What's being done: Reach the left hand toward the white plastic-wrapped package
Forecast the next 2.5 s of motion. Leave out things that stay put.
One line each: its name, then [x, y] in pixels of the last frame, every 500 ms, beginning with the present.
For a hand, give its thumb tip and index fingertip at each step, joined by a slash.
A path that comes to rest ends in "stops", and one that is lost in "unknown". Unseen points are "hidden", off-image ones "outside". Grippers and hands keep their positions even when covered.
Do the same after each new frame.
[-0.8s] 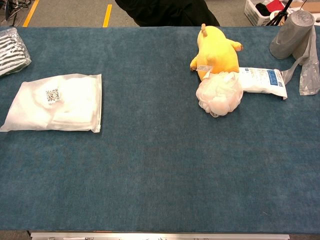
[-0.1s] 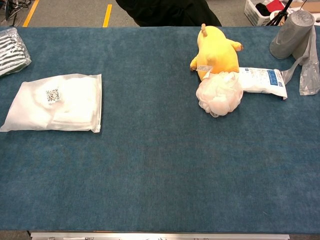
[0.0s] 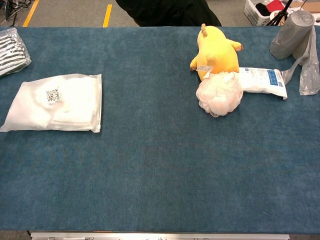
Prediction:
robot hand: outside [9, 84]/[4, 82] [50, 84]/[26, 86] [67, 91]/[47, 94] [66, 87]/[46, 91] [63, 85]/[42, 90]

